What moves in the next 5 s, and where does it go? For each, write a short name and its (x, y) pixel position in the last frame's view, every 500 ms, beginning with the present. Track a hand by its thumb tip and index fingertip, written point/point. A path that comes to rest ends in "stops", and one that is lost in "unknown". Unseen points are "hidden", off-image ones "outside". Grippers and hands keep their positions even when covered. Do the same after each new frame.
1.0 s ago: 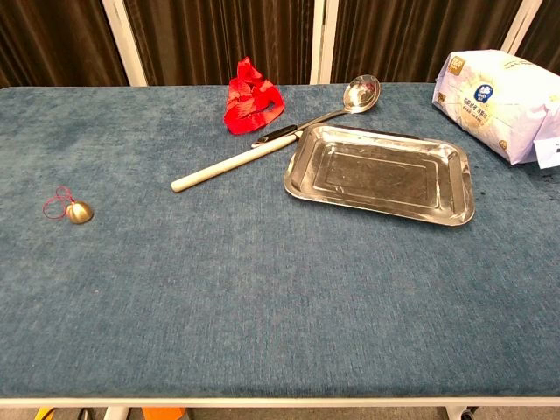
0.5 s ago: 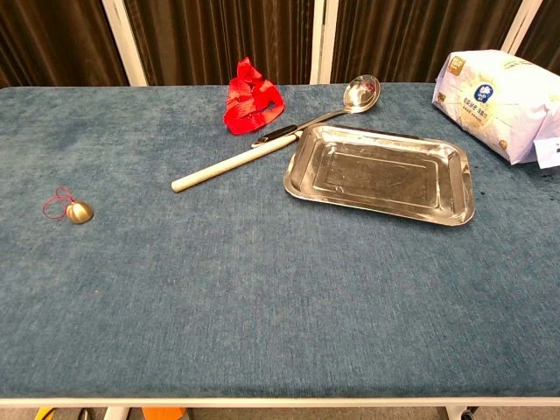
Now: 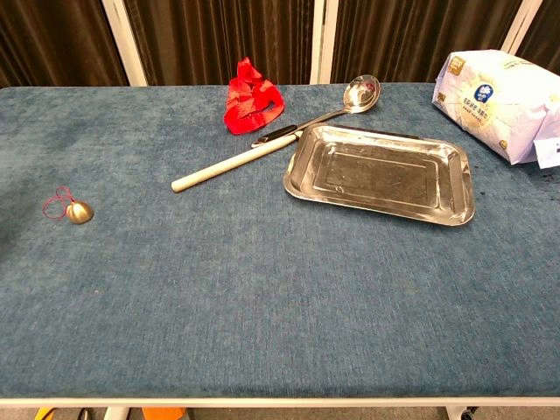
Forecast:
small brass bell with red string: (78, 211) (78, 211) (78, 211) (78, 211) (78, 211) (78, 211) (79, 211) (79, 210) (77, 196) (64, 167) (46, 150)
left robot hand: outside (33, 244)/(76, 167) (57, 230)/(87, 179) (63, 216)/(79, 190) (68, 211)/(76, 196) (71, 208)/(74, 199) (73, 205)/(75, 200) (76, 204)/(77, 200) (72, 190)/(73, 185) (58, 160)/(59, 155) (41, 143)/(42, 138)

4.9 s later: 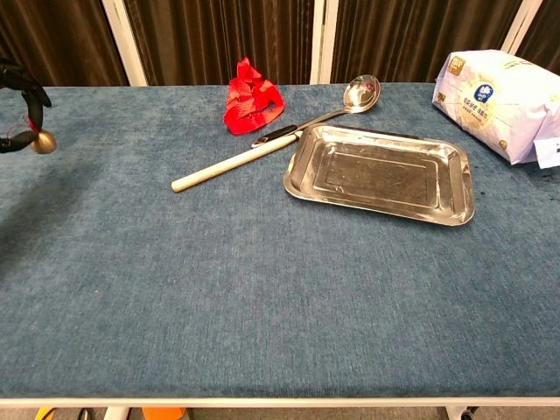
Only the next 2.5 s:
small brass bell with red string: (42, 141) (57, 173) (54, 165) (69, 187) (75, 200) (75, 202)
left robot hand: (37, 135)/(38, 129) (52, 165)/(53, 160) (48, 158)/(48, 153) (65, 181)/(65, 176) (71, 195)/(72, 190) (58, 193)/(71, 147)

